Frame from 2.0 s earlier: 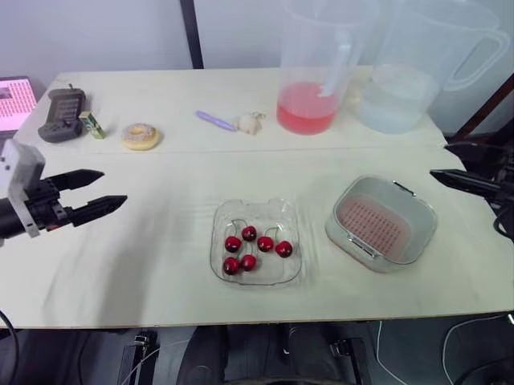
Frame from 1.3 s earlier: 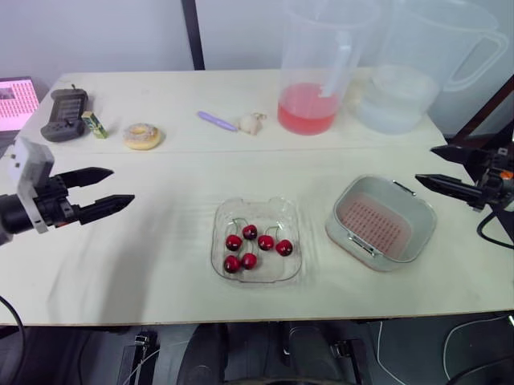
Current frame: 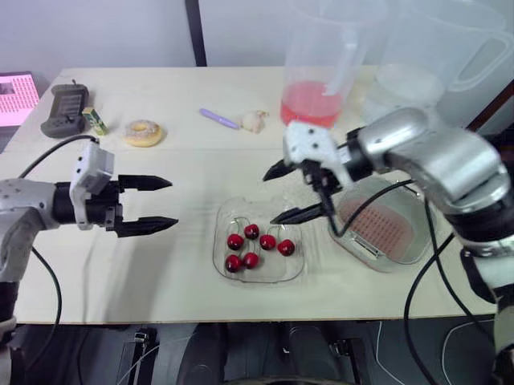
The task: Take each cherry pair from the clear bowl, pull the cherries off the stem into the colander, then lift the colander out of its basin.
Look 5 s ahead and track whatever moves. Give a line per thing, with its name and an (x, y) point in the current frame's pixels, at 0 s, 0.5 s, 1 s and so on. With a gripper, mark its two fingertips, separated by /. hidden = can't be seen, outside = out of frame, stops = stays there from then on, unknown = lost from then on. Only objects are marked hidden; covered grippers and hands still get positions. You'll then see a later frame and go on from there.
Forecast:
red cherry: (249, 233) (249, 233) (249, 233) (250, 229) (252, 213) (242, 167) (234, 146) (230, 138) (233, 139) (236, 140) (239, 141)
red cherry: (234, 241) (234, 241) (234, 241) (236, 237) (239, 224) (221, 176) (212, 156) (208, 148) (209, 150) (212, 153) (214, 156)
green cherry stem: (238, 224) (238, 224) (238, 224) (239, 219) (242, 204) (231, 150) (222, 127) (220, 118) (223, 119) (227, 121) (231, 123)
left gripper: (172, 184)/(178, 221) (157, 187)/(169, 221) (151, 181)/(164, 215) (150, 181)/(164, 215) (152, 175)/(165, 208) (170, 143)/(184, 170) (202, 112)/(215, 131) (223, 102)/(229, 110) (231, 104)/(234, 107) (236, 106)/(239, 108) (242, 107)/(244, 110)
right gripper: (263, 180)/(270, 222) (248, 219)/(252, 239) (247, 225)/(250, 242) (248, 222)/(250, 233) (252, 207)/(253, 219) (243, 157)/(242, 173) (234, 137)/(232, 155) (230, 129)/(228, 148) (231, 132)/(228, 149) (233, 136)/(228, 150) (234, 140)/(228, 152)

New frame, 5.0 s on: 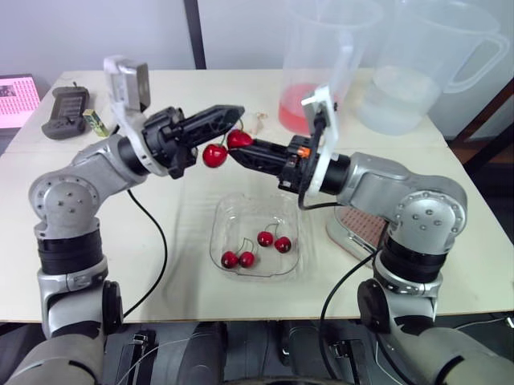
red cherry: (239, 141) (247, 169) (280, 190) (331, 190) (364, 211) (397, 232) hidden hidden hidden (402, 238) (402, 238)
red cherry: (214, 156) (215, 159) (213, 158) (216, 158) (221, 158) (226, 157) (230, 158) (230, 155) (237, 159) (253, 190) (353, 177)
green cherry stem: (231, 123) (231, 131) (228, 134) (231, 134) (235, 133) (239, 132) (244, 133) (244, 132) (248, 133) (246, 133) (238, 143)
left gripper: (242, 107)/(244, 110) (244, 112)/(246, 114) (246, 112)/(248, 114) (248, 111)/(250, 113) (252, 110)/(254, 112) (256, 109)/(259, 111) (261, 108)/(264, 110) (262, 107)/(264, 109) (266, 111)/(268, 113) (265, 103)/(268, 106) (257, 116)/(259, 119)
right gripper: (234, 140)/(228, 152) (245, 166)/(238, 177) (279, 186)/(271, 199) (313, 173)/(305, 189) (301, 164)/(292, 187) (290, 156)/(280, 186) (244, 145)/(231, 165) (232, 145)/(219, 158) (238, 150)/(225, 162) (254, 181)/(244, 194) (355, 169)/(344, 183)

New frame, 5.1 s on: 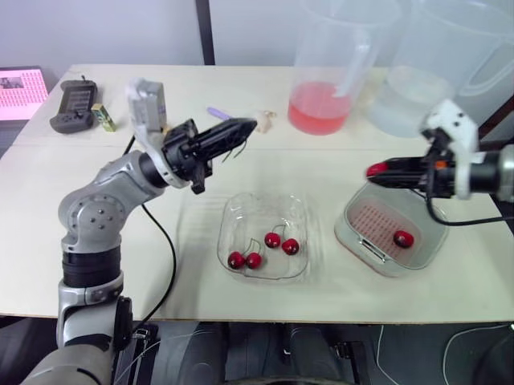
red cherry: (377, 172) (381, 211) (366, 210) (364, 207) (368, 208) (371, 209) (369, 208) (366, 206) (365, 205) hidden hidden
green cherry stem: (236, 145) (235, 166) (204, 192) (164, 227) (154, 230) (145, 233) (142, 233) (139, 233) (137, 233) hidden hidden
left gripper: (255, 120)/(257, 123) (255, 145)/(257, 147) (222, 171)/(225, 173) (171, 203)/(176, 206) (138, 194)/(151, 199) (105, 185)/(127, 192) (131, 189)/(147, 209) (156, 193)/(167, 226) (172, 193)/(181, 234) (173, 187)/(186, 227) (176, 184)/(191, 222)
right gripper: (379, 164)/(368, 178) (396, 182)/(388, 205) (372, 139)/(372, 182) (325, 124)/(336, 174) (323, 141)/(333, 189) (322, 158)/(330, 204) (300, 170)/(307, 216) (277, 181)/(283, 228) (262, 195)/(268, 239) (260, 210)/(265, 246) (256, 221)/(260, 248)

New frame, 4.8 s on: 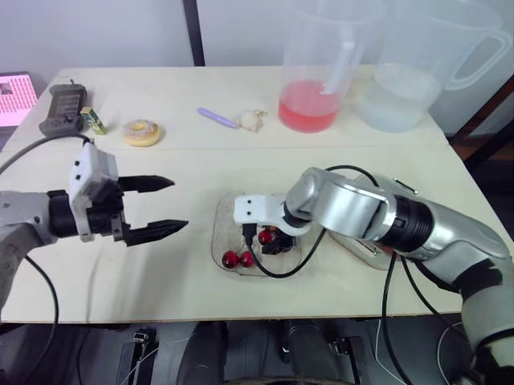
red cherry: hidden hidden (274, 233) (274, 232) (274, 231) (273, 233) (271, 231) (267, 223) (263, 216) hidden hidden
red cherry: (266, 237) (258, 233) (254, 232) (255, 234) (257, 233) hidden hidden hidden (251, 229) (249, 229) hidden
red cherry: (230, 259) (230, 261) (230, 261) (231, 261) (234, 261) (239, 256) (242, 253) (241, 254) (240, 254) (237, 252) (232, 249)
red cherry: (248, 259) (248, 259) (248, 259) (249, 259) (251, 259) (256, 257) (259, 255) (258, 255) (257, 256) (254, 255) (249, 253)
green cherry stem: hidden hidden hidden (256, 220) hidden hidden hidden hidden (243, 217) hidden hidden
green cherry stem: (247, 244) (247, 245) (247, 245) (247, 245) (249, 245) (256, 243) (259, 242) (258, 242) (256, 242) (255, 242) (252, 241)
left gripper: (174, 183)/(189, 222) (179, 185)/(193, 223) (184, 186)/(198, 223) (188, 185)/(201, 221) (190, 182)/(202, 218) (190, 183)/(202, 219) (191, 184)/(203, 220) (192, 184)/(205, 221) (194, 184)/(206, 221) (191, 187)/(204, 223) (189, 188)/(203, 224)
right gripper: (259, 220)/(263, 251) (253, 222)/(256, 244) (253, 219)/(259, 242) (260, 213)/(268, 247) (261, 217)/(268, 246) (264, 222)/(270, 243) (262, 220)/(269, 239) (256, 210)/(266, 235) (249, 199)/(263, 230) (249, 202)/(266, 229) (252, 208)/(266, 227)

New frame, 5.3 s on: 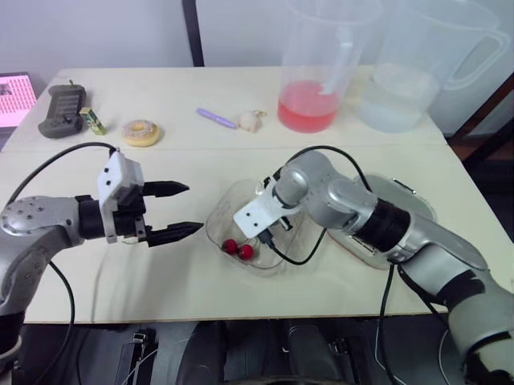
red cherry: hidden hidden hidden (299, 149) (286, 147) (280, 151) (279, 153) (278, 160) (282, 172) stops
red cherry: hidden (247, 229) (272, 179) (280, 150) (266, 155) (260, 161) (256, 162) (251, 170) (252, 179) stops
green cherry stem: hidden (240, 213) (272, 160) (283, 128) (267, 130) (259, 139) (254, 141) (251, 149) (252, 158) stops
left gripper: (189, 188)/(203, 225) (190, 183)/(204, 219) (208, 138)/(225, 165) (233, 116)/(250, 134) (261, 122)/(275, 134) (271, 124)/(281, 130) (269, 128)/(272, 130) (267, 136)/(270, 138) (271, 145)/(273, 148) (273, 146)/(276, 148) (275, 146)/(277, 148)
right gripper: (253, 212)/(264, 225) (256, 208)/(267, 220) (287, 168)/(287, 182) (299, 140)/(295, 156) (287, 137)/(285, 154) (280, 142)/(281, 160) (294, 143)/(287, 172) (322, 143)/(308, 186) (308, 147)/(302, 189) (284, 156)/(281, 184) (274, 164)/(271, 180)

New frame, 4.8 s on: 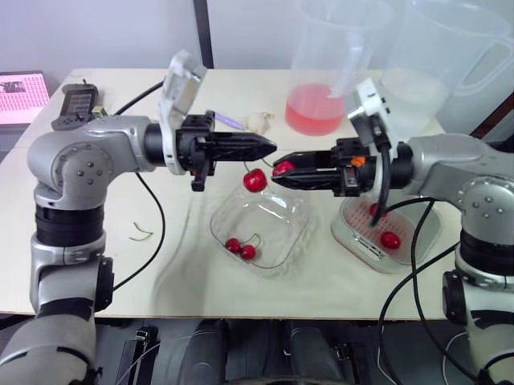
red cherry: (391, 241) (388, 239) (388, 238) (388, 238) (390, 238) (398, 238) (405, 237) (407, 235) (406, 232) (404, 229) (401, 227)
red cherry: (284, 172) (283, 176) (304, 189) (374, 201) (376, 229) (378, 240) (382, 244) (384, 246) (385, 248) stops
red cherry: (255, 180) (255, 182) (256, 183) (252, 179) (251, 179) (259, 172) (266, 170) (269, 169) (276, 174) (321, 186) (374, 201)
green cherry stem: (255, 159) (256, 159) (261, 162) (258, 159) (256, 159) (263, 151) (271, 148) (273, 147) (278, 151) (275, 152) (269, 152)
left gripper: (275, 145)/(277, 148) (275, 147)/(278, 150) (276, 148)/(279, 151) (270, 144)/(273, 146) (268, 145)/(270, 147) (275, 135)/(277, 138) (284, 132)/(287, 135) (286, 131)/(290, 133) (287, 133)/(291, 136) (280, 135)/(284, 137) (272, 136)/(275, 139)
right gripper: (274, 163)/(271, 178) (274, 166)/(270, 182) (294, 181)/(292, 194) (368, 193)/(362, 207) (378, 196)/(367, 226) (342, 162)/(332, 197) (282, 145)/(271, 182) (267, 147)/(256, 180) (271, 163)/(262, 182) (314, 178)/(307, 195) (367, 193)/(361, 210)

